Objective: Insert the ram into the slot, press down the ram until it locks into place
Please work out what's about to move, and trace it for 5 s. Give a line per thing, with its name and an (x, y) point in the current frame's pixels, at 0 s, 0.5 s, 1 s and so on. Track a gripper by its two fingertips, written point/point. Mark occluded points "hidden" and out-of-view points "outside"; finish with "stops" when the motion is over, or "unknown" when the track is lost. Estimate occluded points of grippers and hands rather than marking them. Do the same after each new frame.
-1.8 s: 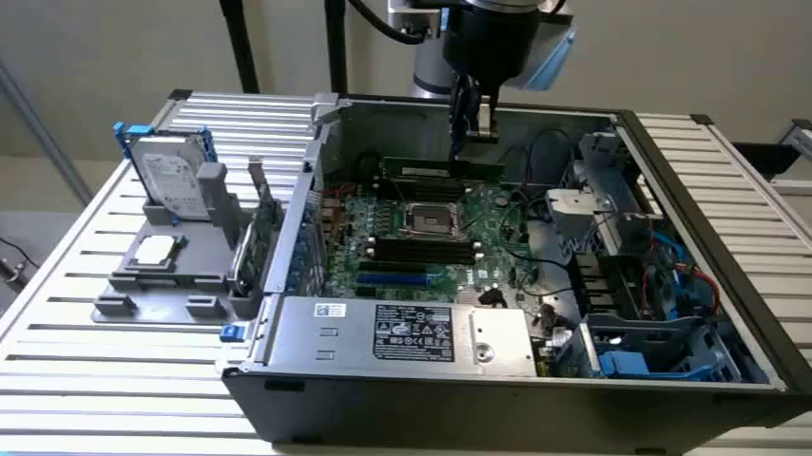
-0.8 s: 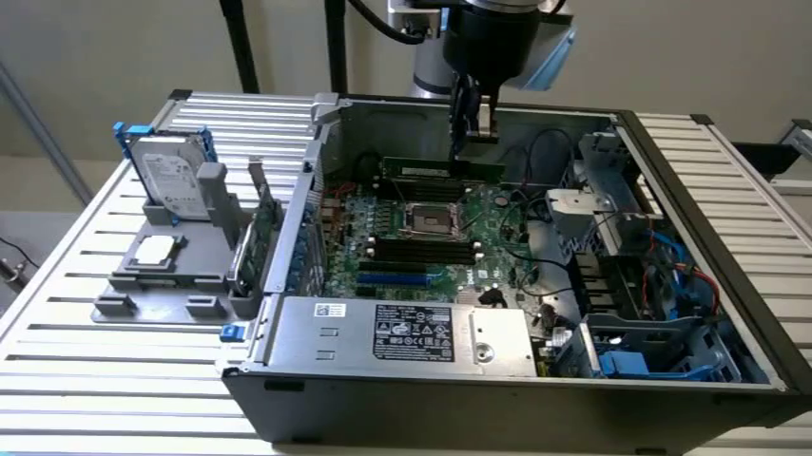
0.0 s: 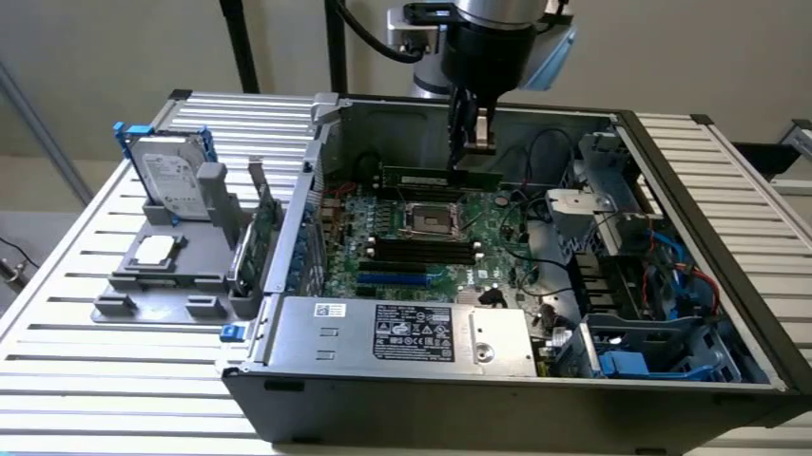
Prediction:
green RAM stick: (440, 179) (438, 185) (436, 191) (434, 198) (433, 205) (431, 211) (430, 216) (429, 221) (429, 226) (428, 231) (427, 236)
black robot gripper: (450, 174)/(450, 170) (448, 180)/(448, 176) (446, 186)/(446, 182) (444, 193)/(444, 189) (443, 200)/(443, 196) (441, 206)/(441, 202) (439, 211)/(439, 207) (438, 216)/(438, 212) (438, 221)/(438, 218) (437, 226)/(437, 222) (437, 231)/(437, 227)

